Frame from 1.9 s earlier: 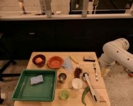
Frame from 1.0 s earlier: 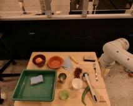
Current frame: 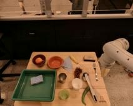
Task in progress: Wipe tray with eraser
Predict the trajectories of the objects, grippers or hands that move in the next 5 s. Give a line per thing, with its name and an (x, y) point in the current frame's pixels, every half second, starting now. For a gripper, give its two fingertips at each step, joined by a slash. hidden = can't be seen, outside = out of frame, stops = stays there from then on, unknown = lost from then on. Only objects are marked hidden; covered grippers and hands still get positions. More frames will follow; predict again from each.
robot's right gripper: (101, 75)/(97, 61) (101, 75)/(97, 61) (101, 75)/(97, 61) (102, 75)/(97, 61) (101, 75)/(97, 60) (99, 73)/(96, 59) (97, 71)/(94, 58) (96, 70)/(92, 57) (94, 68)/(91, 55) (92, 65)/(89, 54) (91, 63)/(89, 53)

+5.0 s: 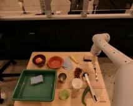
robot's right gripper: (91, 63)/(89, 53) (93, 63)/(91, 53) (92, 63)/(91, 53) (92, 63)/(90, 53) (92, 63)/(90, 53) (92, 64)/(90, 54) (91, 64)/(89, 54) (90, 64)/(88, 54) (90, 64)/(88, 53) (90, 63)/(89, 53) (90, 62)/(89, 56)

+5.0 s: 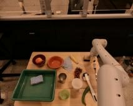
black and tan eraser: (89, 59) (89, 58) (88, 58) (88, 59) (85, 59) (83, 62) (81, 63) (81, 64) (81, 64) (76, 65) (71, 67)
robot's right gripper: (90, 62)/(89, 56) (89, 59)/(89, 58) (88, 58)/(88, 58) (88, 58)/(88, 58) (86, 59)/(86, 59) (83, 61)/(83, 60) (81, 63)/(81, 62) (81, 63)/(81, 62) (81, 63)/(81, 62) (77, 63)/(76, 63) (73, 64)/(73, 64)

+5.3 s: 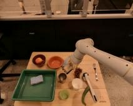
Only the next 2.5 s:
black and tan eraser: (68, 68) (64, 72) (60, 76) (59, 77) (57, 77) (54, 78)
robot's right gripper: (70, 66)/(70, 65) (65, 69)/(64, 69) (60, 73)/(59, 73) (59, 74)/(58, 74) (59, 74)/(58, 74) (50, 76)/(50, 76)

